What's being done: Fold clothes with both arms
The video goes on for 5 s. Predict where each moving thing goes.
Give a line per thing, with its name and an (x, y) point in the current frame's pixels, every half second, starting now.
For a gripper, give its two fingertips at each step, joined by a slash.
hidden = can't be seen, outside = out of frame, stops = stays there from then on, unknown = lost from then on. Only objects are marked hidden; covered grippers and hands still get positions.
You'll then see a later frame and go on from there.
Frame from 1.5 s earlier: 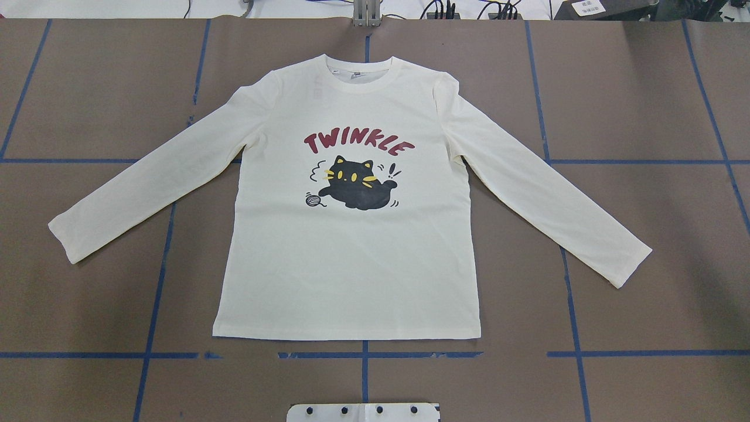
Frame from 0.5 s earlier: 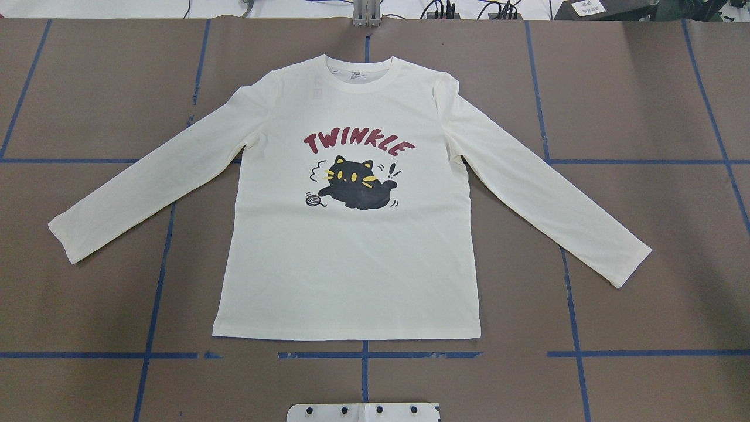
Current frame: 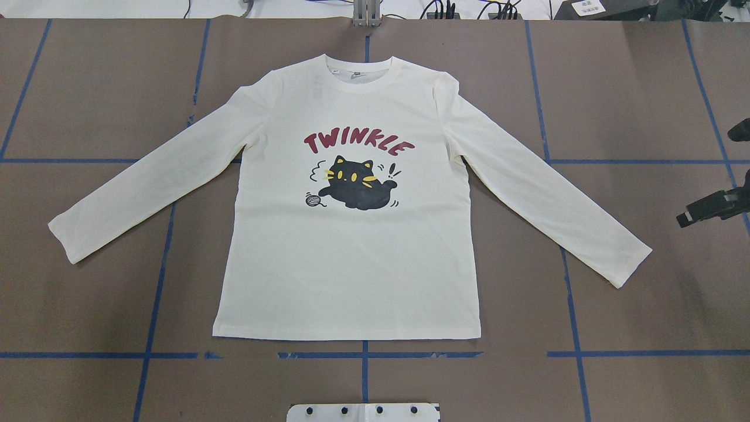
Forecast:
robot's right gripper: (680, 223)/(717, 215) (629, 257)/(666, 247) (629, 258)/(666, 256) (620, 250)/(648, 253) (635, 252)/(637, 252) (641, 253)/(641, 253) (634, 245)/(655, 248) (632, 241)/(657, 244) (645, 245)/(645, 245) (601, 223)/(601, 223) (471, 129)/(471, 129)

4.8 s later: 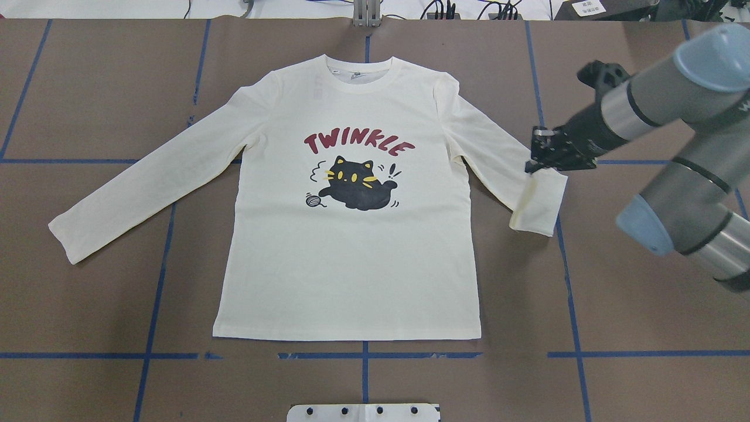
white long-sleeve shirt with cat print: (339, 198) (334, 199) (329, 200) (323, 200) (323, 200) (323, 200) (323, 200) (324, 200) (326, 200) (338, 201) (348, 203)
robot's left gripper: outside outside outside outside (1, 198)/(41, 198) (17, 210)/(55, 210) (40, 221)/(70, 223) (59, 223)/(60, 223) (82, 210)/(82, 210) (203, 139)/(204, 139) (391, 129)/(391, 128)
robot's right gripper: (530, 172)/(530, 172) (373, 94)/(373, 94) (238, 144)/(239, 145) (200, 131)/(242, 147) (311, 104)/(354, 126) (376, 112)/(417, 132) (379, 114)/(420, 134) (377, 113)/(419, 133) (386, 106)/(427, 127) (467, 91)/(507, 112) (542, 79)/(581, 98)

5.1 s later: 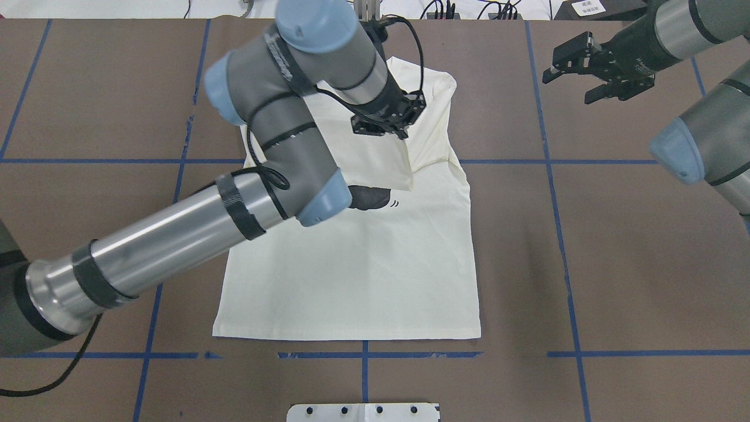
robot's left gripper: (402, 134)/(403, 134) (452, 176)/(455, 176) (401, 163)/(438, 151) (304, 176)/(339, 166) (283, 189)/(318, 179) (281, 189)/(316, 180) (281, 190)/(316, 180) (272, 212)/(305, 194) (213, 277)/(245, 260) (201, 310)/(231, 294) (207, 328)/(233, 314)
robot's right gripper: (544, 79)/(583, 98) (552, 79)/(591, 98) (512, 110)/(551, 129) (473, 217)/(509, 237) (457, 308)/(491, 326) (459, 330)/(490, 345) (473, 335)/(477, 337) (472, 334)/(473, 334) stops

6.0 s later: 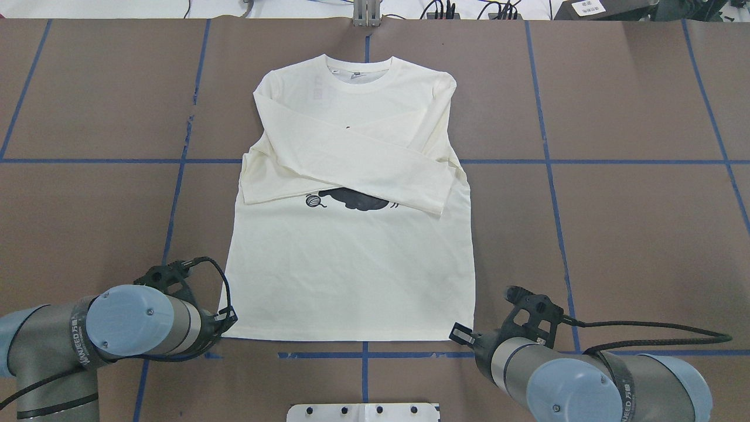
white long-sleeve shirt with cat print: (350, 203) (351, 212) (353, 231) (354, 228) (353, 193) (349, 172) (346, 165) stops
robot's left gripper: (215, 335)/(221, 333) (223, 337)/(223, 337) (225, 381)/(226, 381) (235, 347)/(235, 347) (238, 213)/(238, 213) (221, 142)/(222, 142) (223, 126)/(223, 126) (224, 127)/(224, 127) (226, 123)/(235, 118) (221, 123)/(241, 111) (219, 125)/(239, 114)
robot's right gripper: (468, 336)/(469, 336) (468, 335)/(469, 335) (483, 360)/(483, 361) (485, 319)/(485, 320) (459, 206)/(459, 206) (465, 137)/(466, 137) (451, 109)/(451, 109) (446, 102)/(447, 102) (441, 99)/(448, 103) (441, 131)/(465, 144) (450, 176)/(477, 196)

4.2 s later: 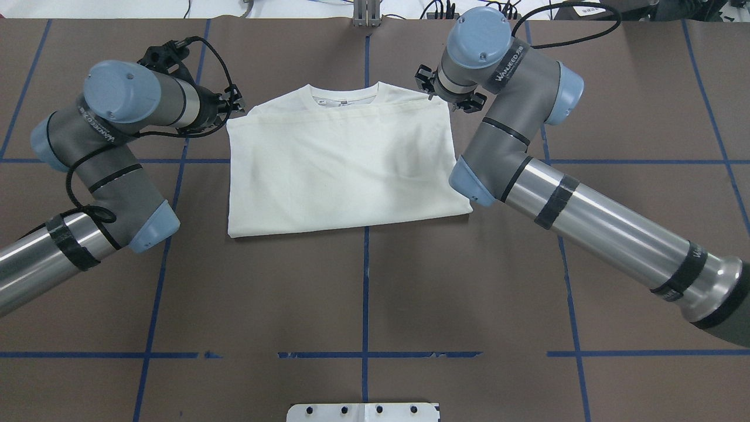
white long-sleeve shirt with cat print: (346, 163) (346, 163) (346, 163) (346, 163) (346, 163) (346, 163) (346, 163) (376, 189) (425, 263) (439, 289) (441, 292)
robot's left gripper: (224, 121)/(243, 110) (220, 124)/(240, 112) (219, 125)/(239, 114) (219, 125)/(239, 114) (218, 124)/(238, 113) (218, 124)/(238, 112) (217, 124)/(237, 112) (228, 125)/(248, 113) (256, 165)/(276, 153) (275, 234)/(306, 211) (289, 302)/(322, 280)
robot's right gripper: (434, 100)/(453, 109) (450, 161)/(476, 176) (448, 189)/(473, 211) (456, 201)/(480, 223) (458, 204)/(479, 223) (459, 205)/(476, 220) (463, 211)/(464, 211) (487, 236)/(488, 237) (512, 384)/(513, 384) outside (491, 283)/(534, 315)

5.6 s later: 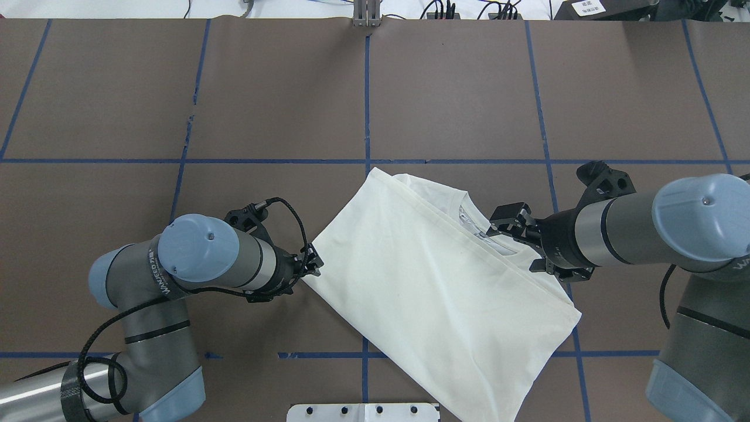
white long-sleeve shirt with cat print: (441, 292) (440, 291) (440, 290) (411, 270) (373, 213) (361, 196) (361, 196) (361, 196) (361, 196) (363, 200) (367, 206)
robot's left gripper: (293, 288)/(319, 272) (296, 283)/(316, 269) (301, 266)/(305, 264) (287, 207)/(288, 207) (300, 96)/(301, 95) (281, 97)/(299, 84) (262, 114)/(281, 99) (261, 115)/(281, 100) (261, 115)/(280, 100) (261, 152)/(280, 135) (280, 278)/(302, 259)
robot's right gripper: (490, 232)/(530, 264) (488, 230)/(528, 262) (488, 230)/(527, 262) (487, 232)/(526, 263) (476, 241)/(515, 272) (432, 276)/(471, 302) (403, 284)/(435, 311) (412, 274)/(435, 293) (423, 288)/(425, 290) (422, 288)/(424, 289) (433, 290)/(434, 291)

